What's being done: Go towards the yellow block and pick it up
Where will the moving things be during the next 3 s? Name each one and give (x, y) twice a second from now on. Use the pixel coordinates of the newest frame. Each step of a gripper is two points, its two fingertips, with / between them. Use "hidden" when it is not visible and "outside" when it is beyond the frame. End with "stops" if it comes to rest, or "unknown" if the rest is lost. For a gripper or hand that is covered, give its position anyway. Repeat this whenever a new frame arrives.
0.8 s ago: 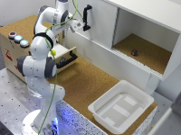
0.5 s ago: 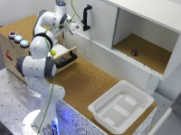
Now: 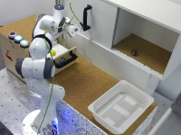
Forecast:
gripper: (67, 38)/(57, 38) (64, 43)/(54, 43) (58, 47)/(49, 46) (57, 49)/(48, 49) (59, 51)/(50, 50) (57, 51)/(51, 50) (57, 48)/(54, 48)

